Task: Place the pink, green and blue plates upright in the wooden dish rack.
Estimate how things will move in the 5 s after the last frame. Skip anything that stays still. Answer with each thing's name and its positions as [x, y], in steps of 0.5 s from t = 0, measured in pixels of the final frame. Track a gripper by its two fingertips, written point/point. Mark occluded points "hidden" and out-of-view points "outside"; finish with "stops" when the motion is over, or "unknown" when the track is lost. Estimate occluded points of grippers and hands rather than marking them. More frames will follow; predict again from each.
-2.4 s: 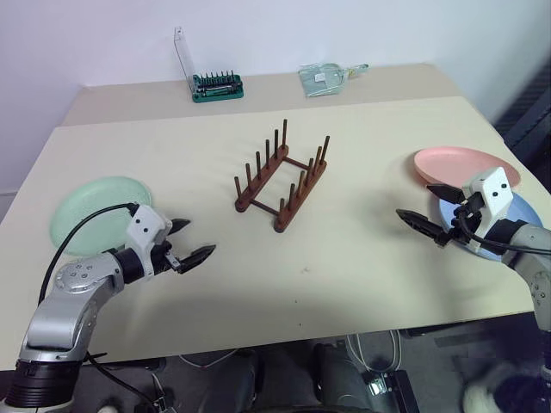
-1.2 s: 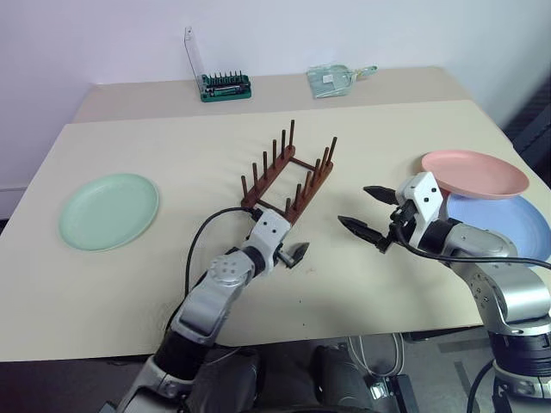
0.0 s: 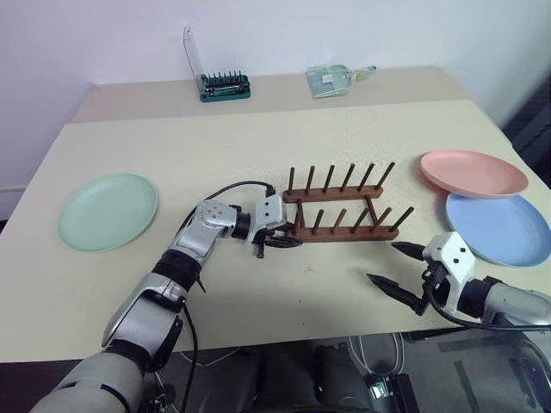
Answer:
wooden dish rack: [341, 208] [338, 207] [335, 202] [332, 189] [328, 176] [327, 174] [326, 173] [334, 174] [329, 173] stops
pink plate: [474, 174] [469, 172] [466, 170] [465, 170] [463, 170] [468, 163] [465, 107] [405, 80] [400, 105] [395, 129] [400, 140]
green plate: [108, 213] [104, 215] [102, 216] [102, 217] [102, 218] [102, 218] [100, 219] [107, 213] [101, 216] [95, 220] [100, 216]
blue plate: [498, 229] [494, 225] [492, 223] [491, 223] [489, 222] [489, 222] [489, 218] [498, 224] [493, 220] [487, 216] [491, 219]
left gripper: [297, 226]/[303, 243] [295, 246]/[298, 260] [301, 255]/[302, 263] [308, 247]/[309, 255] [315, 240]/[317, 247] [315, 238]/[316, 245] [299, 232]/[300, 238] [284, 217]/[287, 224] [261, 193]/[271, 200] [239, 168]/[254, 176] [96, 158]/[134, 158]
right gripper: [391, 244]/[366, 274] [383, 249]/[374, 262] [396, 240]/[391, 248] [433, 213]/[422, 230] [471, 186]/[454, 211] [468, 188]/[463, 196] [458, 146]/[455, 150] [409, 111]/[402, 116] [412, 89]/[396, 108] [415, 67]/[390, 99] [278, 165]/[279, 204]

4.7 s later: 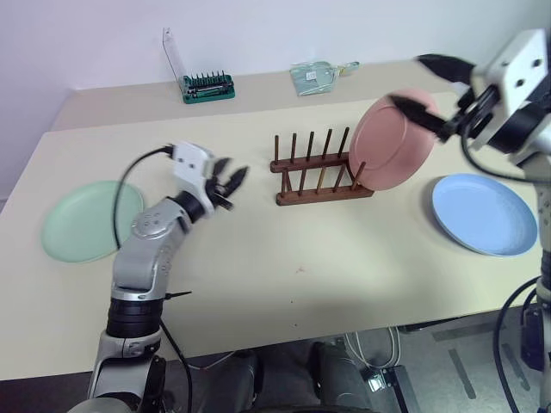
green plate: [93, 221] [100, 216] [107, 211] [147, 181] [217, 126] [272, 88] [327, 48] [360, 87] [349, 108] [344, 134] [341, 139]
left gripper: [230, 158]/[248, 167] [83, 191]/[111, 190] [69, 235]/[80, 234] [105, 198]/[111, 203] [168, 129]/[173, 134] [183, 79]/[194, 81] [102, 85]/[136, 79] [262, 215]/[275, 237] [264, 227]/[277, 250] stops
right gripper: [416, 58]/[387, 96] [277, 178]/[276, 214] [280, 196]/[274, 228] [283, 186]/[277, 211] [277, 159]/[273, 170] [284, 132]/[281, 135] [328, 96]/[323, 99] [360, 96]/[355, 98] [349, 109]/[344, 111] [351, 119]/[337, 127] [382, 131]/[359, 148]

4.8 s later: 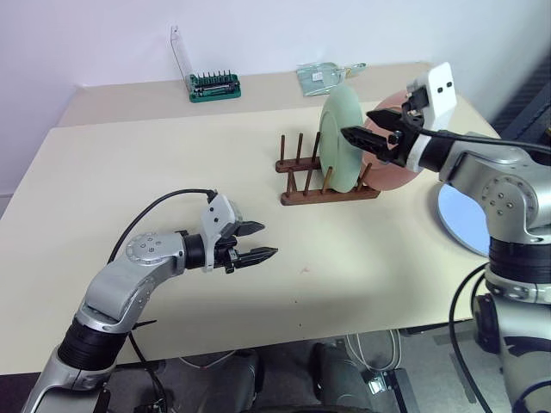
blue plate: [490, 218] [491, 218] [493, 218] [454, 171] [343, 55] [300, 57] [300, 97] [292, 86] [292, 129] [295, 142] [299, 143]
left gripper: [265, 226]/[278, 250] [270, 227]/[282, 251] [275, 228]/[285, 253] [267, 225]/[279, 250] [246, 214]/[259, 237] [237, 211]/[250, 233] [237, 212]/[250, 234] [238, 213]/[251, 235] [238, 213]/[251, 235] [236, 214]/[249, 235] [232, 216]/[245, 236]
right gripper: [366, 113]/[340, 130] [407, 160]/[388, 175] [448, 207]/[437, 220] [428, 179]/[422, 186] [334, 61]/[325, 65] [301, 49]/[293, 51] [300, 79]/[294, 81] [293, 67]/[287, 68] [289, 102]/[283, 104] [350, 135]/[335, 141] [444, 182]/[431, 192]

